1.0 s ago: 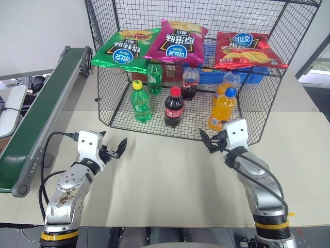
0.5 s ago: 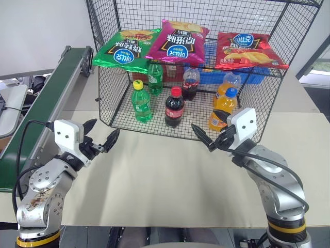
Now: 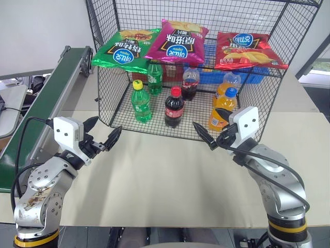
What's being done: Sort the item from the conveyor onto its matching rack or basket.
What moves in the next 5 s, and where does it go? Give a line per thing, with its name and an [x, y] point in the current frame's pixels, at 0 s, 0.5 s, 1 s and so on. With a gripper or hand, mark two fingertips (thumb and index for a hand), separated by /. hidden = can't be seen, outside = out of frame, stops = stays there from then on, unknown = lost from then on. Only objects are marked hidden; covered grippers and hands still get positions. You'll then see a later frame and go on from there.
green chip bag: [127, 50] [127, 50] [103, 47] [79, 44] [66, 57] [57, 74] [48, 91] [38, 112] [28, 129] [21, 138] [20, 135]
left gripper: [98, 116]/[122, 126] [96, 118]/[119, 128] [94, 123]/[117, 132] [92, 129]/[116, 137] [80, 130]/[99, 140] [50, 120]/[62, 140] [21, 111]/[24, 139] [15, 126]/[18, 149] [11, 134]/[14, 155] [9, 130]/[13, 152] [8, 135]/[10, 145]
right gripper: [193, 122]/[215, 108] [193, 119]/[216, 105] [192, 118]/[214, 104] [191, 118]/[213, 104] [185, 116]/[205, 100] [172, 113]/[188, 90] [158, 110]/[171, 81] [154, 110]/[165, 79] [151, 110]/[161, 77] [151, 107]/[161, 75] [151, 106]/[161, 74]
human hand: outside [103, 44]/[126, 27] [86, 44]/[101, 36] [69, 44]/[75, 44] [61, 53]/[69, 59] outside outside outside outside outside outside

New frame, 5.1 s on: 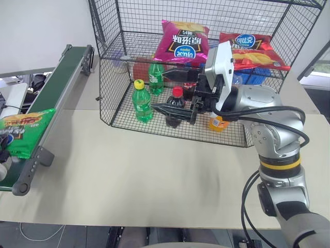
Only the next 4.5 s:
green chip bag: [20, 134] [45, 87] [102, 35] [129, 19] [130, 24] [122, 47] [130, 50] [135, 48] stops
left gripper: [7, 136]/[9, 143] [48, 75]/[49, 81] [100, 15]/[100, 19] [117, 0]/[118, 1] [119, 9]/[120, 11] [120, 36]/[120, 40] [128, 42]/[128, 47] [135, 36]/[135, 51] [134, 27]/[133, 59] [131, 29]/[130, 63]
right gripper: [151, 105]/[161, 74] [157, 93]/[171, 63] [159, 81]/[178, 50] [160, 63]/[185, 34] [160, 44]/[190, 18] [163, 48]/[192, 22] [164, 49]/[193, 24] [164, 48]/[193, 23] [163, 49]/[192, 25] [162, 51]/[190, 28]

